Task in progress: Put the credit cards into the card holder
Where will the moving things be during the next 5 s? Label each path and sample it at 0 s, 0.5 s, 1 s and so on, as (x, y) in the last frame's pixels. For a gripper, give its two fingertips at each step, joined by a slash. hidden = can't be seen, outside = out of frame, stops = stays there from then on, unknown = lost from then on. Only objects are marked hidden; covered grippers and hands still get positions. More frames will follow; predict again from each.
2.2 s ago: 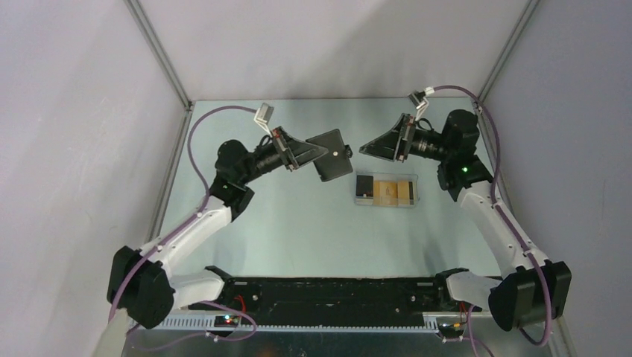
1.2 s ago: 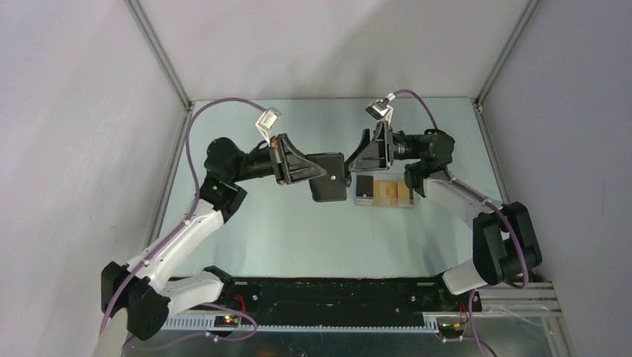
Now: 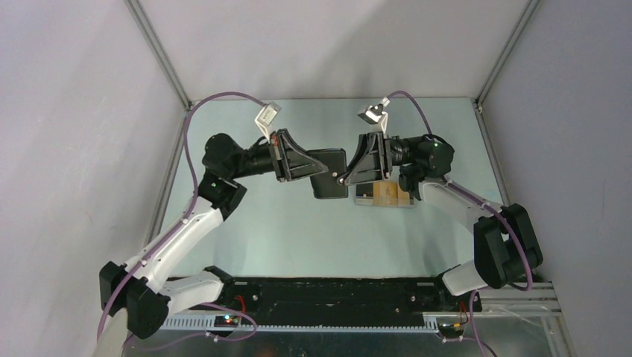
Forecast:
robot's right gripper: (343, 181)/(339, 180) (336, 179)/(333, 178) (335, 180)/(334, 179) (334, 180)/(331, 177) (332, 174)/(329, 173) (340, 164)/(340, 167) (355, 168)/(354, 166) (345, 184)/(340, 181) (338, 188)/(332, 185) (336, 188)/(332, 186) (333, 185)/(331, 184)

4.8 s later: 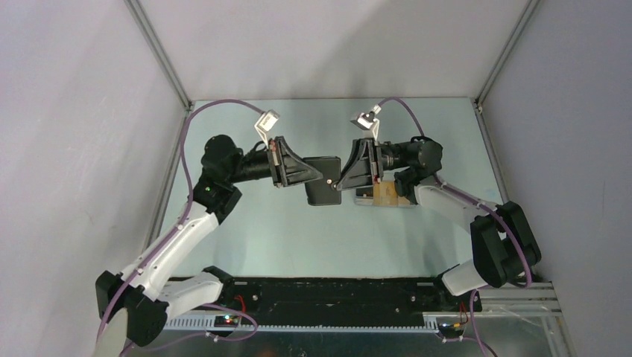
black card holder: (323, 181) (320, 178) (318, 175) (320, 172) (324, 170) (319, 172) (304, 184) (305, 210) (306, 212) stops
robot's left gripper: (323, 173)/(323, 173) (318, 168)/(318, 168) (319, 166)/(319, 166) (320, 165)/(320, 165) (326, 162)/(326, 162) (322, 162)/(322, 162) (302, 169)/(302, 169) (305, 206)/(307, 205) (291, 203)/(310, 196) (294, 217)/(302, 214) (298, 217)/(301, 216)
robot's right gripper: (335, 187)/(332, 186) (329, 181)/(328, 180) (329, 177)/(328, 177) (329, 175)/(327, 175) (324, 169)/(322, 168) (336, 159)/(336, 157) (325, 164)/(340, 158) (321, 186)/(337, 186) (320, 202)/(334, 202) (324, 218)/(333, 218) (326, 218)/(331, 218)

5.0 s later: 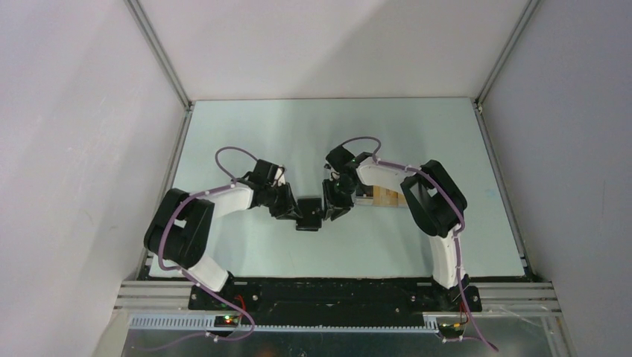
robot's right gripper: (325, 218)/(331, 219) (328, 212)/(332, 212) (324, 213)/(328, 214) (321, 213)/(326, 214) (321, 214)/(325, 217) (322, 215)/(326, 217) (320, 213)/(323, 215) (321, 214)/(325, 216) (320, 217)/(324, 219) (315, 215)/(319, 217) (314, 212)/(318, 214)

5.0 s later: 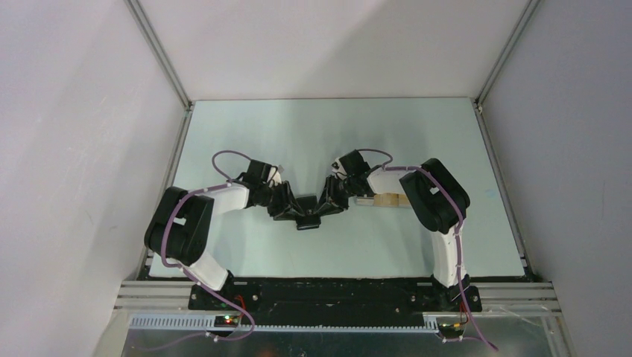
black card holder: (307, 212) (305, 210) (302, 210) (302, 210) (302, 210) (302, 210) (302, 210) (302, 210) (301, 210) (298, 212) (294, 214)
robot's left gripper: (297, 217)/(304, 214) (297, 218)/(304, 214) (293, 218)/(308, 210) (293, 217)/(303, 213) (293, 217)/(302, 213) (294, 217)/(305, 210) (294, 217)/(302, 211) (294, 217)/(302, 211) (294, 218)/(302, 212) (290, 218)/(302, 209) (263, 188)/(279, 175)

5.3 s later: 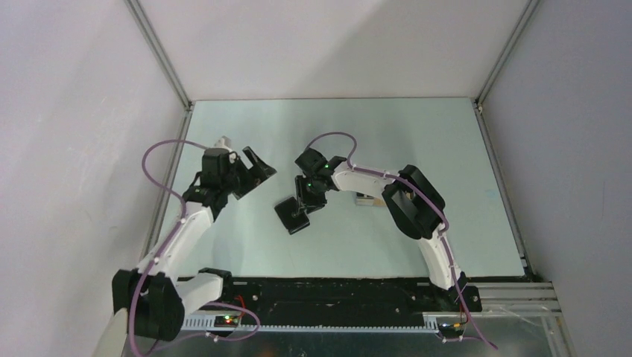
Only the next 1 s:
robot's right gripper: (299, 214)/(307, 213) (305, 217)/(317, 217) (302, 200)/(324, 199)

